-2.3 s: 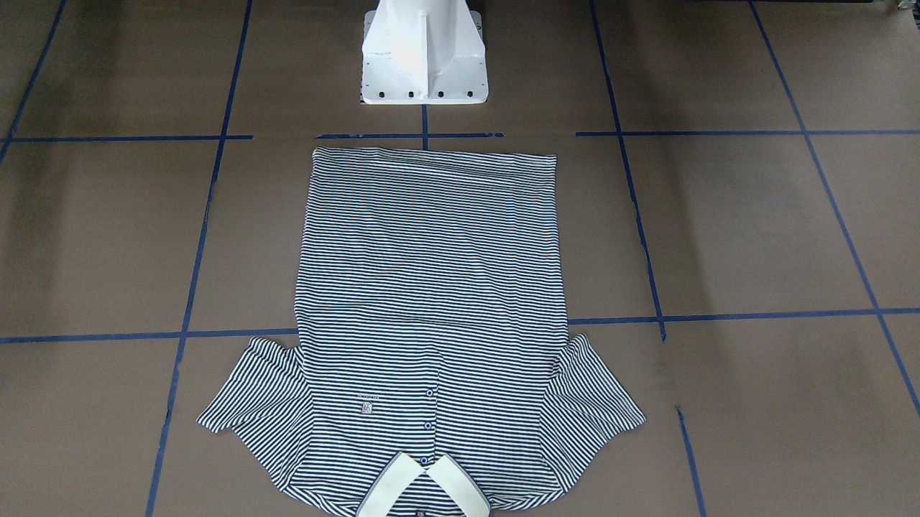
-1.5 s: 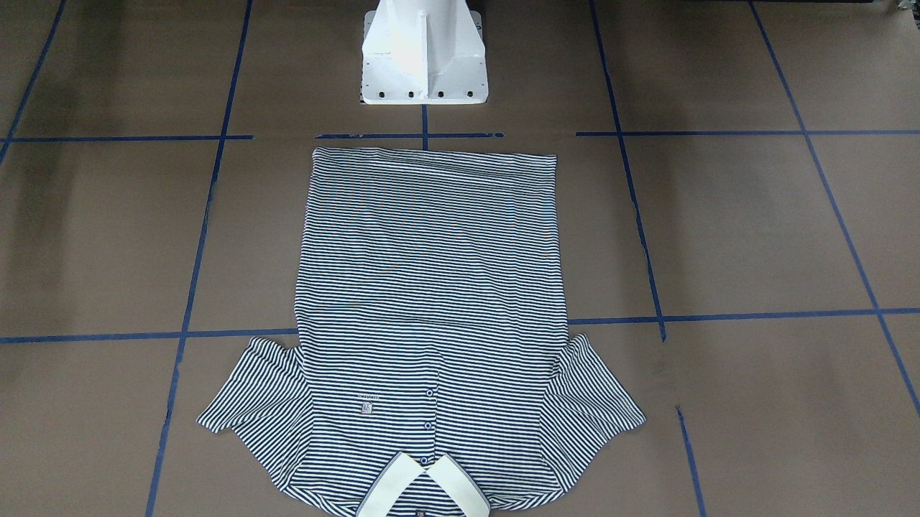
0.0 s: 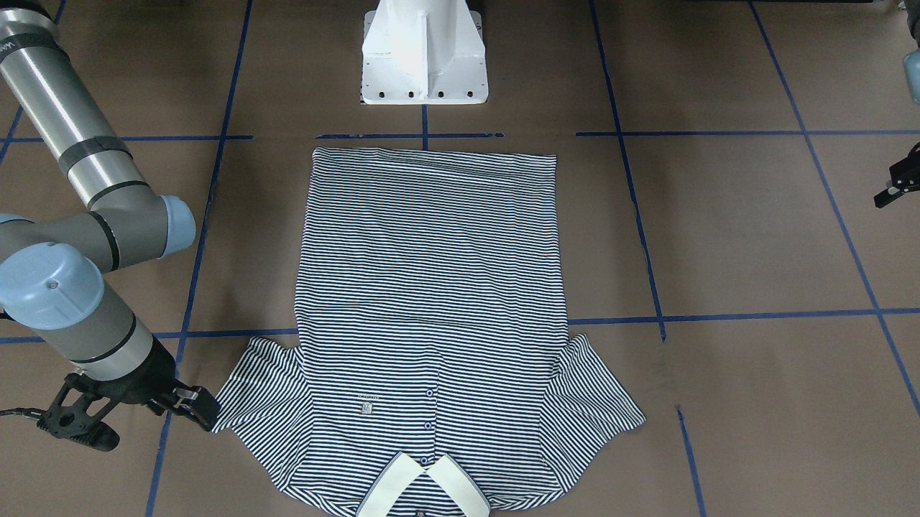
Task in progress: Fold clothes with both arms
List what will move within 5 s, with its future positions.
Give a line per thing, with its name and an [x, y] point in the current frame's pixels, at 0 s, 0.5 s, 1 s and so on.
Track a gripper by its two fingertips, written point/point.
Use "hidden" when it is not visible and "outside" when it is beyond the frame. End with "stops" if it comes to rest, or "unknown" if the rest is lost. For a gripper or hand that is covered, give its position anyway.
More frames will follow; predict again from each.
robot's left gripper: outside/[880, 205] outside/[874, 205] outside/[872, 205] outside/[872, 206] [917, 231]/[866, 206] [913, 232]/[863, 206] [910, 232]/[860, 205] [909, 231]/[859, 205] [904, 246]/[854, 219] [808, 315]/[755, 301] [699, 377]/[649, 374]
robot's right gripper: [211, 425]/[165, 411] [224, 426]/[181, 413] [225, 428]/[187, 416] [220, 428]/[199, 422] [226, 411]/[226, 411] [301, 396]/[301, 396] [339, 424]/[339, 424] [355, 430]/[354, 430] [392, 432]/[352, 423] [371, 401]/[313, 391] [295, 321]/[240, 316]

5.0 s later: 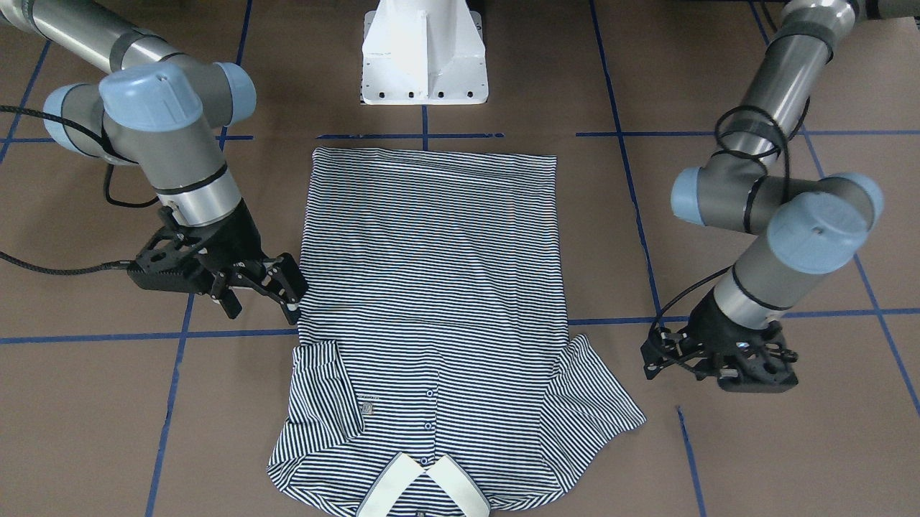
robot's left gripper: [698, 377]/[648, 375] [663, 417]/[623, 417] [656, 427]/[624, 427] [655, 427]/[625, 427] [641, 425]/[625, 425] [601, 418]/[599, 418] [517, 394]/[516, 394] [515, 410]/[514, 410] [522, 400]/[497, 399] [545, 316]/[505, 308] [552, 277]/[514, 268]
robot's right gripper: [295, 320]/[240, 315] [285, 295]/[230, 290] [288, 292]/[234, 288] [288, 292]/[234, 288] [285, 292]/[231, 287] [284, 292]/[230, 287] [285, 292]/[231, 287] [288, 292]/[234, 287] [302, 278]/[250, 274] [344, 209]/[300, 201] [349, 163]/[317, 151]

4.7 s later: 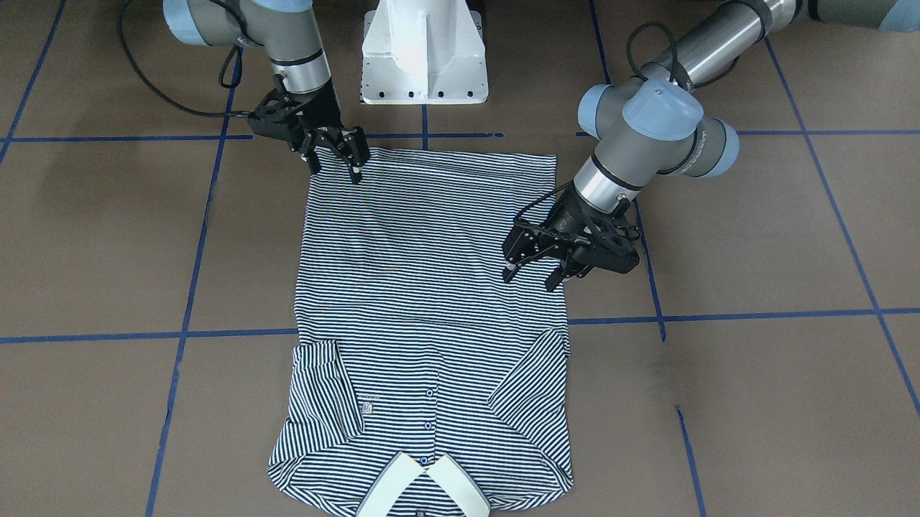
striped polo shirt with white collar: [428, 330] [428, 330] [428, 330] [428, 330] [428, 330] [427, 328] [427, 327] [427, 327] [424, 322] [416, 290] [414, 299]
robot's left gripper: [546, 291]/[506, 281] [557, 278]/[517, 270] [558, 280]/[518, 271] [559, 279]/[519, 271] [560, 236]/[520, 229] [564, 177]/[532, 177] [556, 164]/[535, 166] [543, 162]/[542, 162] [531, 146]/[530, 146] [513, 94]/[512, 94] [519, 110]/[519, 110]
robot's right gripper: [357, 183]/[318, 174] [340, 158]/[312, 146] [333, 159]/[308, 148] [321, 154]/[320, 154] [315, 144]/[315, 143] [314, 141]/[313, 140] [314, 140]/[313, 140] [315, 140]/[314, 140] [312, 135]/[312, 135] [284, 105]/[283, 105] [289, 138]/[288, 138]

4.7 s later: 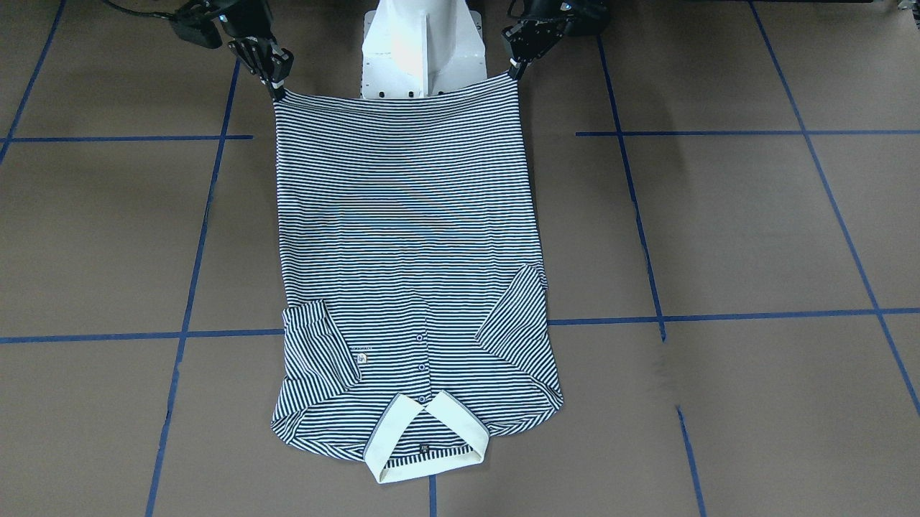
striped polo shirt with white collar: [413, 277] [415, 314] [418, 337] [419, 346] [421, 354] stops
robot's left gripper: [514, 83]/[513, 83] [526, 159]/[525, 160] [566, 299]/[566, 299] [588, 372]/[587, 372] [580, 390]/[579, 390] [578, 392]/[568, 394] [577, 369]/[561, 371] [576, 360]/[556, 362] stops
robot's right gripper: [281, 101]/[281, 101] [296, 187]/[295, 187] [266, 318]/[265, 317] [255, 402]/[254, 401] [265, 422]/[263, 422] [279, 423]/[267, 416] [272, 377]/[247, 366] [275, 351]/[247, 337] [292, 278]/[267, 266] [295, 275]/[273, 265] [290, 278]/[276, 271]

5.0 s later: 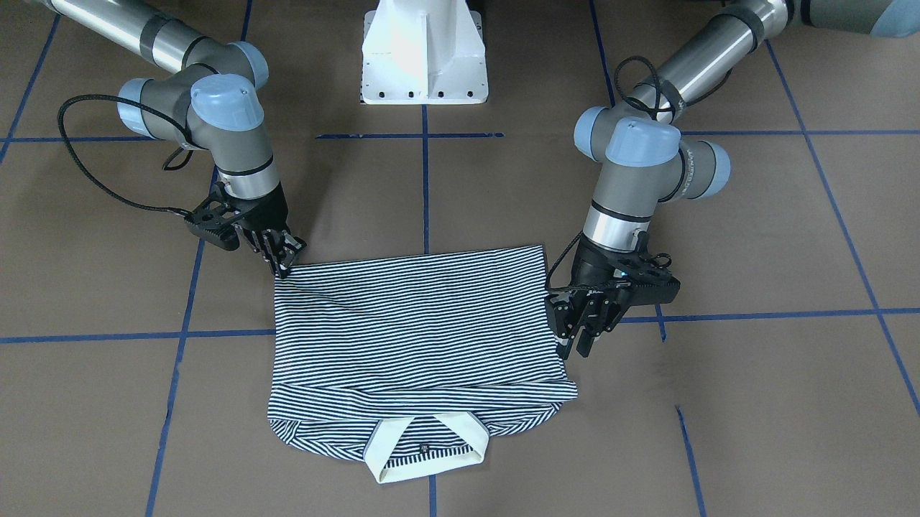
striped polo shirt with white collar: [418, 356] [393, 299] [368, 241] [349, 200] [349, 200] [349, 200] [352, 201] [362, 205] [372, 209] [417, 248] [435, 270]
robot's left gripper: [581, 356]/[562, 359] [580, 356]/[561, 358] [572, 351]/[553, 353] [525, 297]/[507, 296] [481, 214]/[463, 214] [491, 203]/[470, 206] [492, 203]/[474, 206] [487, 204]/[487, 204] [503, 217]/[503, 217] [543, 308]/[543, 308] [551, 398]/[545, 399]
robot's right gripper: [290, 278]/[276, 271] [283, 246]/[282, 246] [288, 101]/[287, 100] [305, 62]/[287, 57] [272, 118]/[240, 104] [260, 156]/[228, 142] [259, 162]/[227, 147] [259, 163]/[227, 148] [258, 165]/[225, 150] [256, 172]/[224, 157] [272, 183]/[240, 169]

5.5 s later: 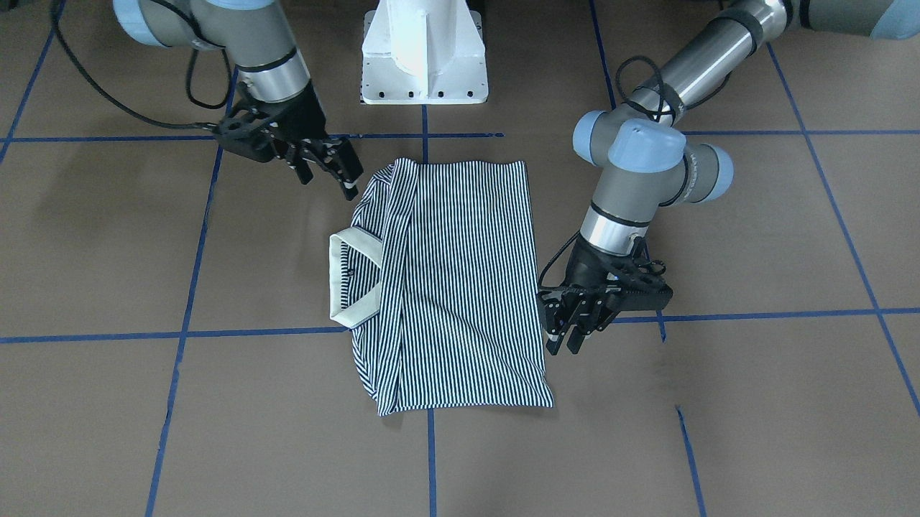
robot's left gripper: [571, 352]/[552, 353] [587, 326]/[568, 325] [589, 323]/[570, 323] [588, 320]/[568, 320] [587, 319]/[568, 320] [584, 316]/[564, 316] [582, 312]/[562, 312] [583, 305]/[564, 305] stops
robot's right gripper: [355, 196]/[313, 182] [408, 173]/[357, 171] [423, 169]/[376, 172] [422, 171]/[377, 174] [383, 173]/[337, 176] [319, 170]/[270, 174] [367, 180]/[317, 187] [393, 193]/[345, 201] [404, 195]/[357, 203] [401, 192]/[356, 200] [389, 195]/[344, 203]

